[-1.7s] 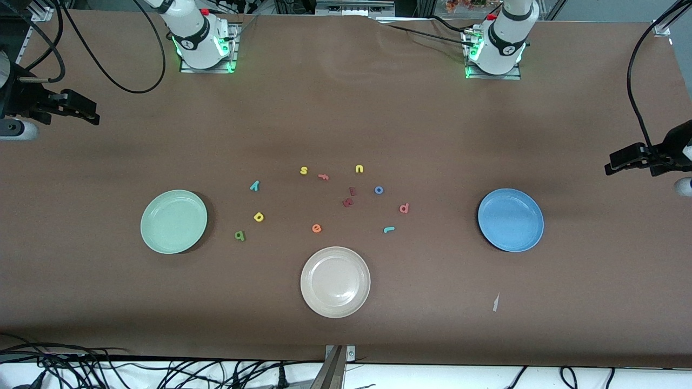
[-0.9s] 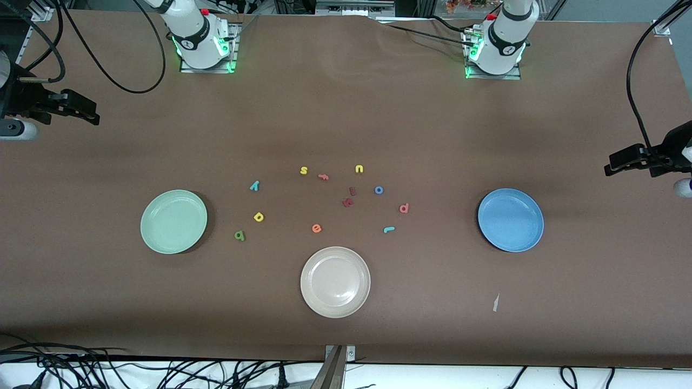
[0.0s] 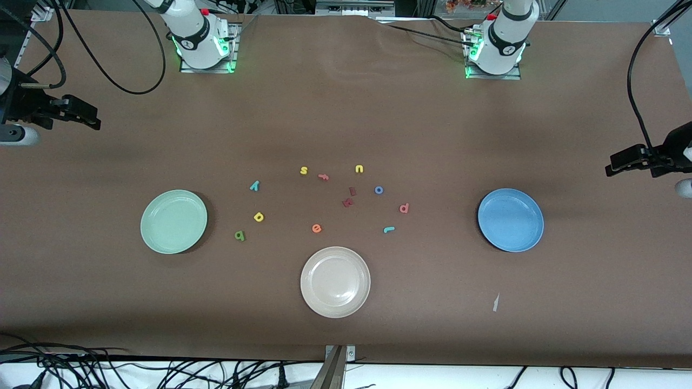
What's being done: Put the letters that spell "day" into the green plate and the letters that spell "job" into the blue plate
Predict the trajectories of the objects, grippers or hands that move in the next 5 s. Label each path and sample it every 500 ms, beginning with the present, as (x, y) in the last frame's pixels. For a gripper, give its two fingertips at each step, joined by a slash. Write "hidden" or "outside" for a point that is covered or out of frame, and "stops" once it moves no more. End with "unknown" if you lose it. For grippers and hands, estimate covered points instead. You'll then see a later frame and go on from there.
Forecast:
robot's left gripper: (607, 172)/(649, 173) (607, 173)/(650, 173) (607, 173)/(649, 173) (607, 173)/(649, 173) (606, 173)/(648, 174) (594, 177)/(635, 179) (523, 200)/(559, 207) (434, 209)/(466, 216) (396, 215)/(425, 222) (401, 223)/(426, 229) (391, 208)/(412, 213)
robot's right gripper: (54, 126)/(97, 126) (58, 131)/(100, 131) (69, 140)/(108, 141) (120, 164)/(154, 169) (179, 199)/(207, 210) (204, 219)/(228, 234) (221, 232)/(240, 249) (227, 234)/(244, 254) (234, 231)/(247, 253) (235, 230)/(248, 251) (240, 236)/(246, 248)

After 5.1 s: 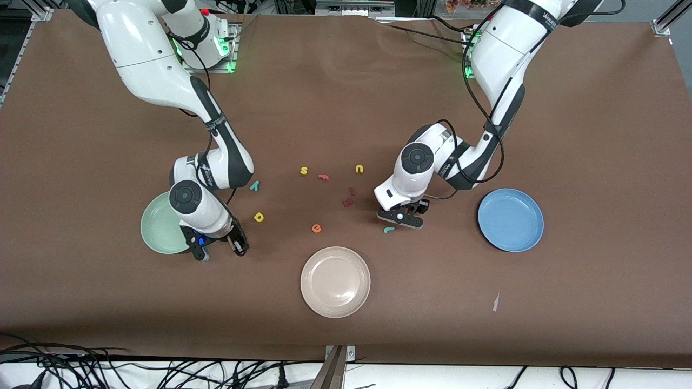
green letter d: hidden hidden (213, 231) (182, 218) (180, 213) (182, 212) hidden (182, 212) stops
robot's left gripper: (391, 207)/(412, 212) (399, 208)/(414, 212) (405, 208)/(414, 210) (481, 219)/(490, 221) (495, 219)/(510, 223) (463, 221)/(493, 221) (393, 229)/(420, 219) (380, 240)/(405, 228) (381, 239)/(402, 228) (382, 236)/(398, 228) (380, 232)/(391, 226)
robot's right gripper: (240, 237)/(245, 247) (240, 237)/(245, 247) (219, 232)/(223, 242) (175, 215)/(181, 225) (167, 206)/(180, 224) (185, 209)/(194, 236) (232, 210)/(236, 237) (246, 209)/(250, 236) (254, 207)/(257, 233) (255, 206)/(259, 232) (259, 217)/(260, 227)

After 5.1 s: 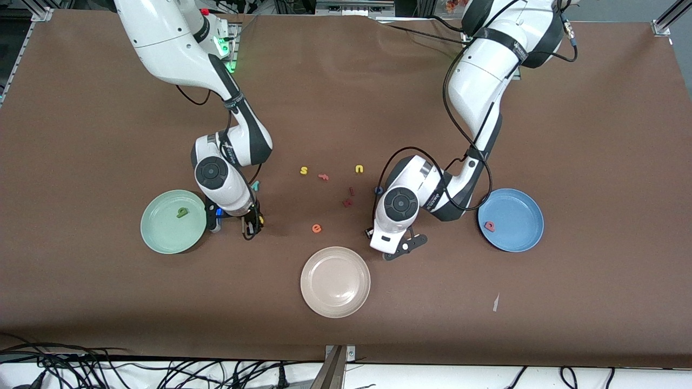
yellow letter a: (259, 219) (242, 224) (190, 228) (187, 216) stops
teal letter y: (255, 186) (255, 186) (255, 186) (255, 186) (255, 186) (255, 186) (255, 186) (255, 186) (255, 186) (255, 188) (244, 194)
robot's left gripper: (380, 231)/(390, 226) (386, 235)/(396, 230) (445, 229)/(457, 227) (488, 220)/(499, 220) (480, 219)/(507, 218) (406, 201)/(434, 194) (369, 199)/(395, 191) (366, 200)/(388, 193) (371, 195)/(387, 189) stops
robot's right gripper: (259, 218)/(260, 227) (249, 225)/(250, 234) (183, 227)/(184, 236) (182, 207)/(184, 224) (202, 195)/(208, 223) (239, 181)/(247, 207) (249, 174)/(257, 199) (252, 174)/(259, 199) (256, 184)/(258, 193) (256, 185)/(258, 193) (229, 198)/(230, 206)

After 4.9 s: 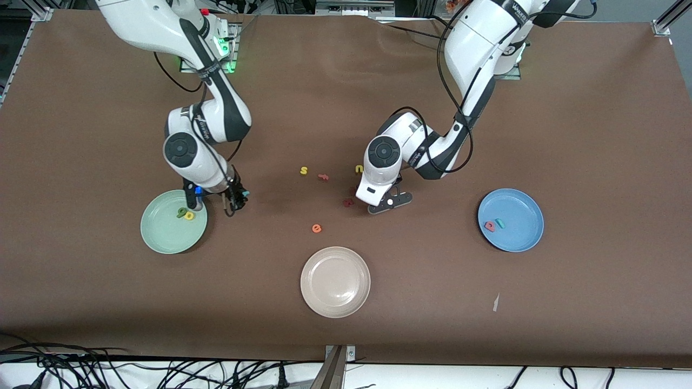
teal letter y: (244, 194) hidden (166, 224) stops
robot's left gripper: (374, 191)/(382, 189) (392, 196)/(400, 194) (472, 208)/(481, 209) (510, 207)/(526, 214) (526, 207)/(558, 215) (553, 191)/(589, 188) (582, 124)/(623, 119) (582, 122)/(624, 120) (584, 123)/(625, 121) (588, 126)/(629, 124) (589, 127)/(630, 124)
robot's right gripper: (242, 194)/(244, 201) (186, 207)/(187, 215) (152, 208)/(155, 225) (110, 195)/(118, 224) (59, 147)/(86, 171) (52, 118)/(92, 130) (31, 114)/(72, 121) (27, 115)/(70, 121) (40, 124)/(81, 128) (38, 131)/(79, 135) (45, 123)/(85, 127)

